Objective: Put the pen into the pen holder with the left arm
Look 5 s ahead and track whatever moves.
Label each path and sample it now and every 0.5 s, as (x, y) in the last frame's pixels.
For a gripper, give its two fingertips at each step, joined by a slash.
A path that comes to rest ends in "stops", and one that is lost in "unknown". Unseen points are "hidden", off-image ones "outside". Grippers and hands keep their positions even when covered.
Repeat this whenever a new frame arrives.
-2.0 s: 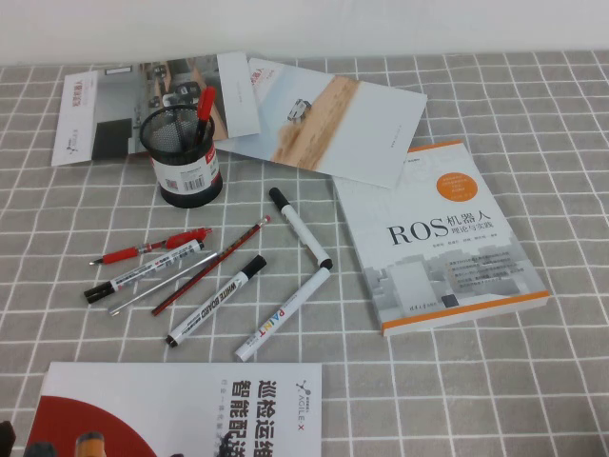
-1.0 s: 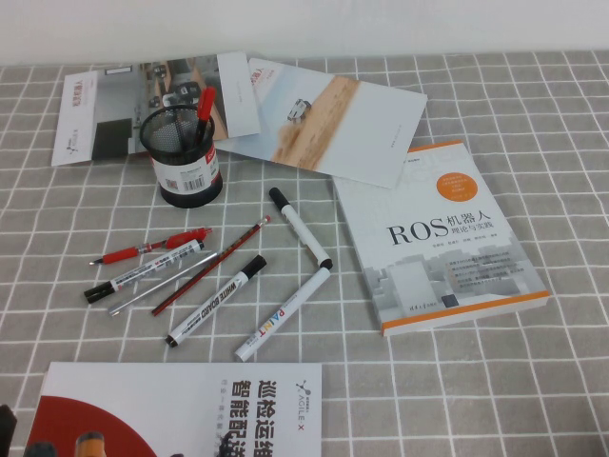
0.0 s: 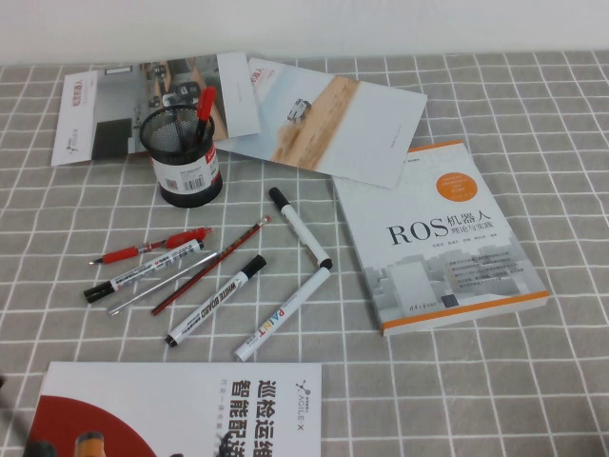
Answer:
red gel pen: (152, 247) (152, 247) (152, 247) (152, 247) (152, 247) (152, 247) (152, 246) (151, 247) (142, 222) (143, 180) (173, 176)
robot's left gripper: outside (51, 235)/(51, 235) (88, 232)/(88, 232) (125, 226)/(125, 226) (137, 203)/(141, 222) (156, 234)/(159, 257) (149, 235)/(151, 258) (152, 251)/(153, 257) (147, 238)/(149, 243) (133, 133)/(136, 139) (181, 180)/(186, 185)

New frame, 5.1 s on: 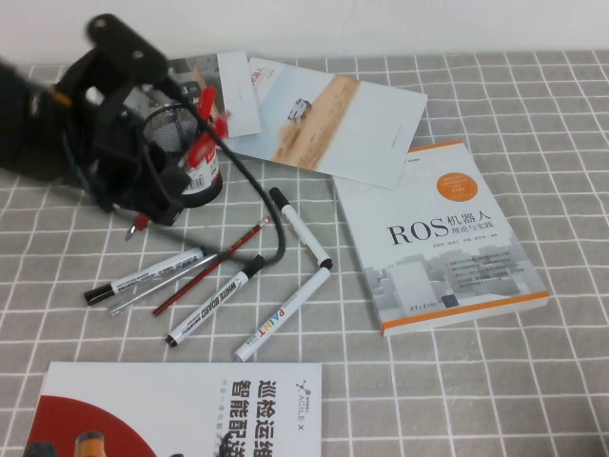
red gel pen: (179, 175) (102, 99) (158, 55) (175, 74) (192, 93) (186, 131) (175, 131) stops
black marker with red cap: (199, 135) (199, 135) (199, 135) (199, 135) (199, 135) (187, 132) (168, 133) stops
robot's left gripper: (177, 173)/(182, 177) (98, 113)/(106, 115) (155, 57)/(162, 58) (174, 82)/(180, 83) (190, 99)/(197, 101) (178, 101)/(205, 108) (87, 8)/(88, 8) outside outside outside outside

